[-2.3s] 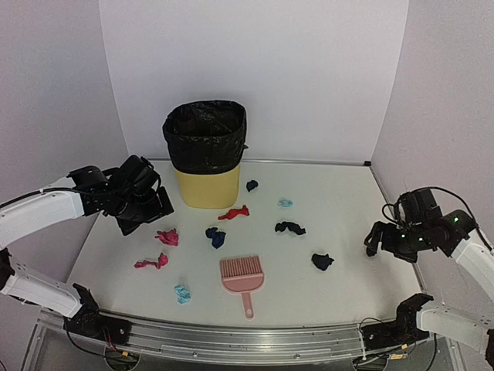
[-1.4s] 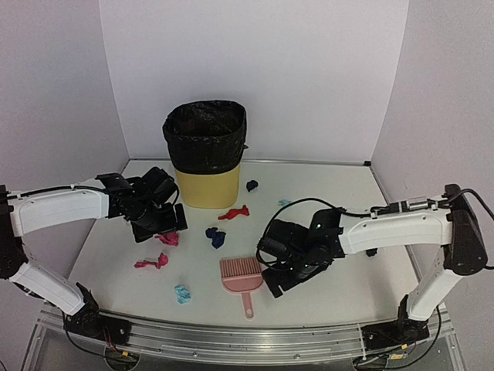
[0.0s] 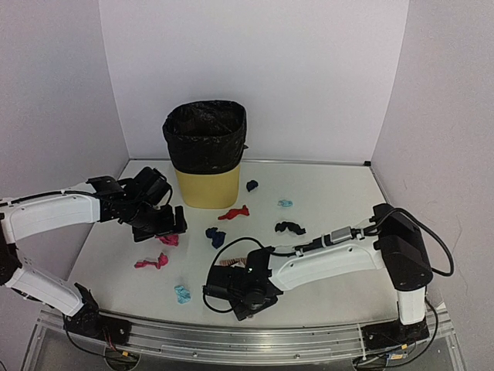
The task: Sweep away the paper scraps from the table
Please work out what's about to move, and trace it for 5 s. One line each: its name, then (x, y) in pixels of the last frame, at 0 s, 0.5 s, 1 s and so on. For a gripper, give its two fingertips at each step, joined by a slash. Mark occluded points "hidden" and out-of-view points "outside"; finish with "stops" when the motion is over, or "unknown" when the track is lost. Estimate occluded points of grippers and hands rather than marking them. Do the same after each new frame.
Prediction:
pink hand brush: (242, 280) (242, 280) (242, 279) (243, 273) (241, 260) (227, 248) (223, 240) (222, 235) (220, 222) (208, 174) (193, 161)
robot's left gripper: (154, 233)/(185, 227) (152, 232)/(183, 225) (147, 229)/(178, 221) (145, 229)/(175, 220) (159, 225)/(187, 214) (198, 235)/(216, 225) (208, 246)/(219, 235) (215, 247)/(218, 243) (219, 240)/(220, 239) (206, 180)/(206, 180) (189, 169)/(189, 168)
robot's right gripper: (241, 309)/(259, 300) (243, 310)/(256, 304) (245, 310)/(255, 307) (248, 308)/(253, 307) (252, 291)/(257, 289) (251, 282)/(256, 279) (251, 274)/(256, 271) (245, 267)/(249, 263) (236, 265)/(259, 250) (224, 235)/(245, 228) (215, 203)/(234, 195)

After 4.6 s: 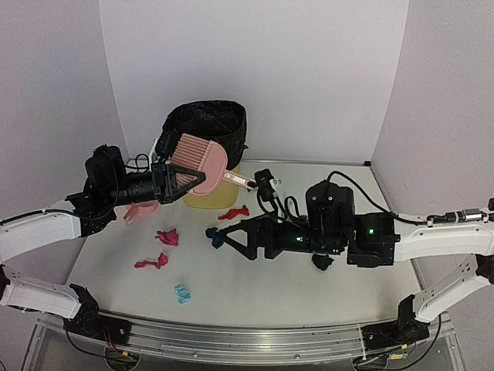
pink hand brush: (203, 165) (191, 161) (186, 158) (185, 158) (209, 173) (240, 200) (170, 234) (178, 246) (224, 239) (191, 217) (204, 217)
crumpled pink paper scrap: (168, 237) (168, 237) (168, 237) (168, 237) (168, 237) (168, 237) (168, 237) (182, 226) (187, 222) (188, 222) (216, 222)
long pink paper scrap: (153, 262) (153, 262) (153, 262) (153, 262) (153, 262) (153, 262) (153, 262) (165, 257) (217, 252) (235, 251) (235, 251)
navy paper scrap: (216, 237) (216, 237) (216, 237) (216, 237) (216, 237) (216, 237) (216, 237) (216, 238) (240, 236) (249, 235) (252, 236)
robot's left gripper: (204, 178)/(204, 177) (189, 169)/(189, 168) (186, 166)/(185, 165) (185, 168)/(184, 167) (191, 175)/(187, 168) (144, 193)/(170, 174) (123, 201)/(153, 185) (116, 202)/(145, 184) (125, 201)/(155, 185) (128, 200)/(158, 185) (124, 202)/(154, 187)
robot's right gripper: (221, 233)/(242, 225) (215, 200)/(234, 193) (215, 176)/(233, 172) (220, 165)/(234, 164) (224, 164)/(225, 164) (264, 198)/(265, 198) (185, 223)/(187, 223) (189, 237)/(190, 238) (254, 229)/(255, 230) (208, 197)/(209, 198) (207, 216)/(208, 217)

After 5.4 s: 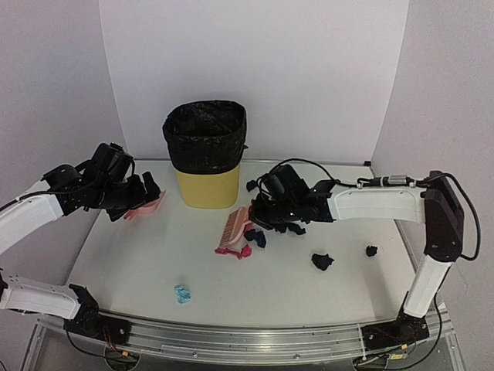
pink hand brush: (239, 225) (171, 252) (191, 302) (242, 264) (275, 225) (300, 174) (288, 165) (271, 183) (265, 199) hidden hidden
crumpled pink paper scrap: (246, 223) (251, 223) hidden (250, 222) (251, 222) (251, 222) (251, 222) (251, 222) (246, 232) (240, 244) (240, 244)
long pink paper scrap: (235, 251) (235, 251) (235, 251) (239, 250) (249, 247) (250, 247) (250, 247) (250, 247) (251, 251) (252, 255) (252, 256)
light blue paper scrap: (182, 294) (182, 294) (191, 285) (217, 260) stops
red paper scrap: (250, 210) hidden hidden (255, 206) (255, 206) (255, 206) (255, 206) (254, 207) (253, 209) (247, 230) (247, 230)
small navy paper scrap: (252, 185) hidden (252, 185) (252, 185) (252, 185) (252, 185) (252, 185) (247, 194) (238, 218) (232, 235) (232, 235)
robot's left gripper: (129, 206)/(158, 191) (133, 206)/(162, 192) (141, 208)/(170, 196) (146, 210)/(175, 198) (149, 209)/(177, 195) (147, 208)/(175, 195) (142, 210)/(170, 196) (139, 213)/(167, 199) (135, 216)/(163, 202) (135, 216)/(163, 202) (132, 213)/(160, 199)
robot's right gripper: (251, 218)/(253, 218) (184, 236)/(186, 236) (203, 282)/(205, 282) (267, 240)/(268, 241) (293, 202)/(294, 202) (311, 156)/(312, 156) (289, 160)/(289, 159) (276, 183)/(276, 182) (266, 212)/(266, 210) (271, 203)/(271, 201) (322, 167)/(322, 166)

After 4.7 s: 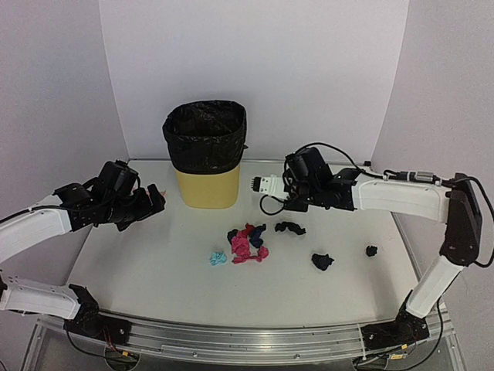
pink hand brush: hidden hidden (307, 204) (284, 221) (281, 216) (356, 200) (403, 233) (386, 257) (341, 264) (295, 254) (314, 231)
crumpled pink paper scrap: (240, 244) (240, 244) (240, 244) (240, 244) (236, 250) (232, 254) stops
small light blue paper scrap: hidden (285, 203) (285, 203) hidden (253, 220) stops
navy paper scrap: (256, 236) (256, 236) (256, 236) (256, 237) (250, 240) (245, 243) stops
red paper scrap: (247, 230) (247, 230) (247, 230) (247, 231) (238, 236) (232, 240) stops
small navy paper scrap: (232, 235) (232, 235) (232, 235) (232, 235) (227, 236) (222, 237) stops
long black paper scrap: (290, 228) (290, 228) (290, 228) (278, 236) (267, 244) (264, 246) (264, 246) (264, 246) (264, 246) (258, 241) (256, 240)
crumpled black paper scrap: (322, 261) (322, 261) (322, 261) (322, 261) (322, 261) (322, 261) (322, 261) (322, 261) (321, 261) (280, 256) (273, 251)
small black paper scrap: (371, 250) (371, 250) (371, 250) (371, 250) (371, 250) (371, 250) (371, 250) (371, 250) (324, 249) (311, 246) (310, 246)
robot's left gripper: (135, 215)/(163, 201) (132, 215)/(160, 202) (133, 217)/(162, 205) (136, 217)/(165, 205) (140, 217)/(168, 205) (148, 219)/(176, 207) (154, 222)/(181, 212) (153, 220)/(180, 208) (146, 219)/(173, 206) (134, 226)/(162, 213) (137, 223)/(166, 211)
robot's right gripper: (284, 189)/(284, 187) (324, 174)/(325, 173) (311, 193)/(312, 191) (283, 211)/(284, 210) (268, 210)/(269, 209) (361, 182)/(362, 181) (406, 219)/(407, 218) (380, 238)/(381, 238) (330, 241)/(331, 240) (292, 226)/(294, 226) (316, 207)/(318, 206)

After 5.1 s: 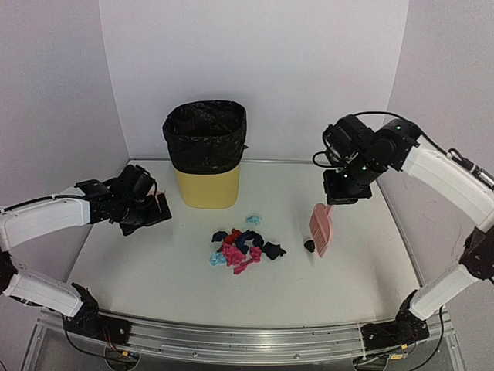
pink hand brush: (321, 226) (355, 231) (329, 236) (285, 230) (328, 211) (340, 217) (337, 220) (339, 222) stops
pink dustpan: (143, 203) hidden hidden (143, 203) (143, 203) (143, 203) (143, 203) (143, 203) (143, 203) (141, 202) (131, 190)
small black paper scrap: (310, 246) (310, 246) (297, 244) (272, 241) stops
robot's left gripper: (139, 223)/(168, 211) (143, 220)/(172, 209) (135, 228)/(164, 216) (129, 234)/(157, 219) (131, 208)/(158, 197) (110, 200)/(134, 192) (119, 213)/(140, 207) (124, 217)/(142, 214) (130, 218)/(141, 217) (131, 219)/(137, 219) (124, 211)/(129, 210)
robot's right gripper: (329, 201)/(330, 201) (362, 211)/(363, 211) (316, 213)/(318, 213) (289, 204)/(291, 204) (334, 186)/(336, 185) (342, 195)/(344, 194) (339, 199)/(340, 199) (341, 202)/(343, 202) (344, 203)/(345, 203) stops

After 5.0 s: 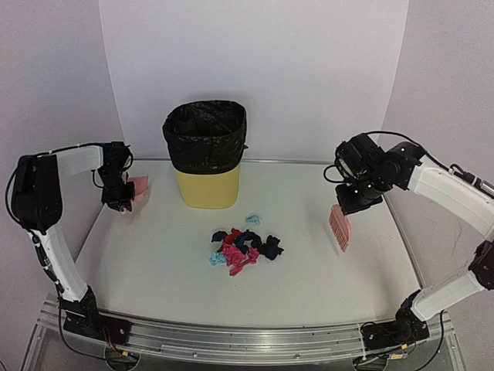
pink hand brush: (340, 225) (333, 231) (327, 235) (325, 234) (316, 226) (296, 227) (273, 235) (249, 248) (255, 245) (279, 226) (309, 211)
pink dustpan: (131, 190) (120, 213) (173, 251) (207, 284) (203, 293) (212, 288) (219, 287) (224, 284) (229, 281) (231, 271) (238, 255)
crumpled pink paper scrap: (232, 254) (232, 254) (232, 254) (232, 254) (232, 254) (232, 254) (232, 257) (222, 270) (223, 271) (222, 261) (228, 247)
long pink paper scrap: (245, 261) (245, 261) (245, 261) (245, 261) (245, 261) (245, 261) (239, 263) (229, 273) (229, 274) (230, 263) (235, 247)
navy paper scrap: (242, 241) (242, 241) (242, 241) (242, 241) (242, 241) (242, 241) (242, 242) hidden hidden (235, 243) (239, 230)
long black paper scrap: (255, 240) (255, 240) (255, 240) (255, 240) (255, 240) (255, 240) (251, 245) (236, 260) (236, 257) (239, 246) (244, 227)
crumpled black paper scrap: (271, 250) (271, 250) (271, 250) (271, 250) (271, 250) (271, 250) (264, 258) (244, 277) (244, 277) (246, 265) (252, 247)
small black paper scrap: (272, 241) (272, 241) (272, 241) (272, 241) (272, 241) (272, 241) (264, 248) (241, 266) (242, 267) (243, 254) (247, 236)
robot's left gripper: (124, 211)/(129, 210) (114, 238)/(120, 236) (151, 279)/(158, 280) (176, 298)/(183, 303) (169, 307)/(175, 312) (181, 302)/(186, 307) (187, 300)/(193, 305) (194, 298)/(199, 303) (199, 297)/(204, 301) (199, 290)/(204, 295) (207, 272)/(212, 276)
robot's right gripper: (344, 205)/(346, 205) (339, 210)/(340, 210) (333, 214)/(334, 214) (331, 212)/(332, 212) (319, 202)/(320, 201) (296, 206)/(297, 206) (274, 213)/(276, 212) (249, 225)/(250, 224) (256, 220)/(258, 220) (279, 201)/(281, 200) (309, 194)/(310, 193)

